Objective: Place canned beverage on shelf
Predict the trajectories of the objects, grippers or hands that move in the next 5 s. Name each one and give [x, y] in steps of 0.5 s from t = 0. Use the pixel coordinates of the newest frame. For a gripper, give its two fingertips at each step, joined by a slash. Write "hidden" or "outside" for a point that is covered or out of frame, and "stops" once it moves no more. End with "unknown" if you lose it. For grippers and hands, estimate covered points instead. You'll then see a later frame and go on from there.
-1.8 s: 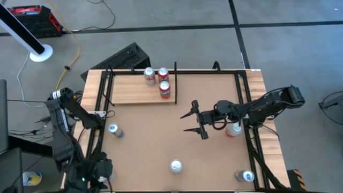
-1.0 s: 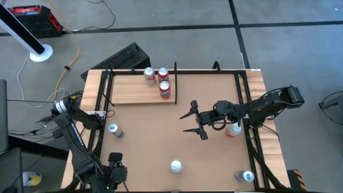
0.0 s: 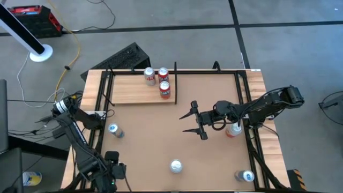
silver Diet Coke can: hidden hidden hidden hidden hidden hidden [144, 103] [148, 94] stops
robot's left gripper: [116, 170]/[112, 185] [106, 168]/[104, 183] [105, 168]/[103, 183] [105, 168]/[103, 182] [121, 160]/[118, 172] [137, 123]/[135, 134] [144, 94]/[143, 103] [147, 84]/[146, 93] [149, 84]/[147, 95] [150, 81]/[149, 93] [139, 82]/[139, 94]

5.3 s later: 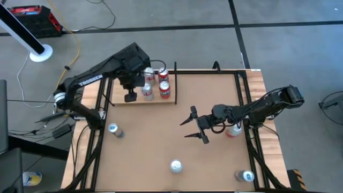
robot's left gripper: [136, 88]/[136, 98] [138, 97]/[138, 97] [144, 94]/[144, 94] [144, 92]/[144, 92] [143, 96]/[143, 96] [147, 128]/[147, 128] [159, 158]/[159, 159] [169, 166]/[164, 173] [181, 163]/[173, 177] [182, 161]/[174, 173] [181, 160]/[173, 173]

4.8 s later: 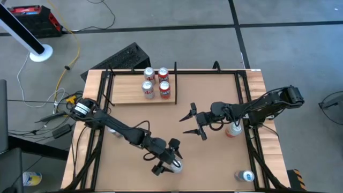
white and orange can: [176, 166] [176, 166] [176, 166] [164, 146] [149, 122] [134, 98] [132, 92] [132, 90] stops
robot's left gripper: [183, 160]/[175, 172] [181, 160]/[173, 173] [180, 162]/[175, 171] [171, 149]/[166, 158] [143, 106]/[143, 115] [128, 86]/[132, 93] [130, 81]/[133, 88] [130, 81]/[134, 88] [128, 78]/[133, 87] [133, 94]/[135, 101] [131, 96]/[132, 96]

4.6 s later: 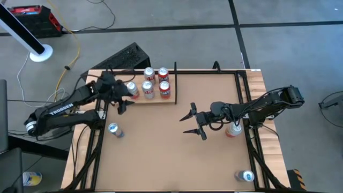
white and orange can: [132, 90] [133, 88] [133, 87] [133, 86] [133, 85] [133, 83] [132, 81] [133, 80] stops
robot's left gripper: [133, 95]/[135, 102] [132, 97]/[132, 97] [133, 95]/[133, 95] [129, 87]/[129, 87] [133, 95]/[133, 95] [132, 86]/[132, 86] [130, 85]/[130, 85] [129, 82]/[129, 82] [128, 81]/[128, 81] [128, 79]/[128, 79] [130, 85]/[130, 85]

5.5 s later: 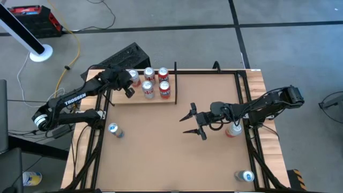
robot's left gripper: [133, 81]/[133, 81] [133, 83]/[133, 83] [135, 81]/[135, 81] [133, 88]/[133, 88] [121, 97]/[121, 97] [109, 94]/[109, 94] [109, 88]/[109, 88] stops
robot's right gripper: [183, 132]/[180, 121] [183, 132]/[180, 121] [183, 133]/[180, 122] [183, 133]/[180, 122] [179, 122]/[178, 111] [201, 127]/[208, 121] [226, 134]/[236, 129] [233, 130]/[243, 126] [233, 129]/[242, 125] [232, 129]/[244, 124] [230, 131]/[242, 126]

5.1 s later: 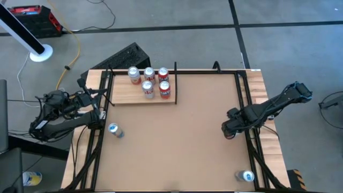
white and orange can: [232, 131] [207, 131] [172, 123] [165, 121] stops
robot's left gripper: [107, 89]/[107, 89] [107, 89]/[107, 89] [107, 88]/[107, 88] [107, 89]/[107, 89] [107, 89]/[107, 89] [107, 89]/[107, 89] [107, 89]/[107, 89] [129, 94]/[129, 94] [153, 103]/[153, 110] [163, 106]/[163, 119] [168, 111]/[168, 124]
robot's right gripper: [230, 131]/[241, 126] [208, 131]/[216, 125] [165, 121]/[168, 111] [167, 124]/[168, 114] [165, 126]/[167, 113] [172, 129]/[174, 117] [190, 126]/[193, 113] [197, 117]/[206, 108] [189, 117]/[196, 107] [189, 110]/[195, 103] [188, 112]/[194, 104]

